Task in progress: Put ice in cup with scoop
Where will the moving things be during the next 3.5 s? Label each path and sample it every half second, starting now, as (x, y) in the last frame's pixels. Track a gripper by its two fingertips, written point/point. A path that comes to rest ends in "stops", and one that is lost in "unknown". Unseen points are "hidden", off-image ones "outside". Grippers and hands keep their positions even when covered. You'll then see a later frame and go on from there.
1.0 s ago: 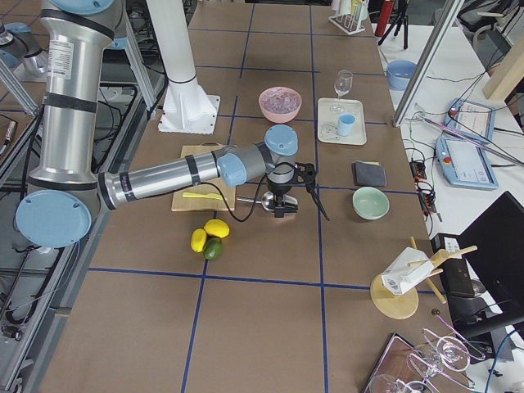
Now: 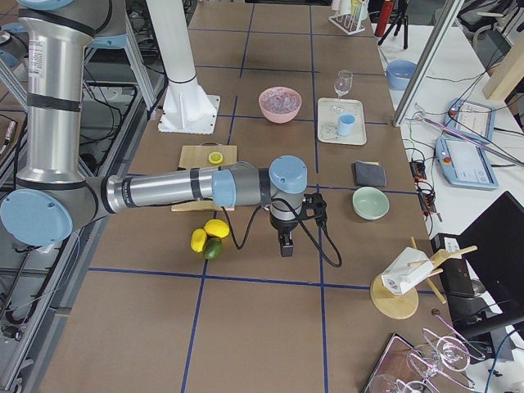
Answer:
robot's right gripper: (281, 225)/(285, 252) (281, 230)/(284, 258) (279, 237)/(280, 265) (275, 243)/(274, 273) (276, 244)/(274, 274) (279, 245)/(277, 275) stops

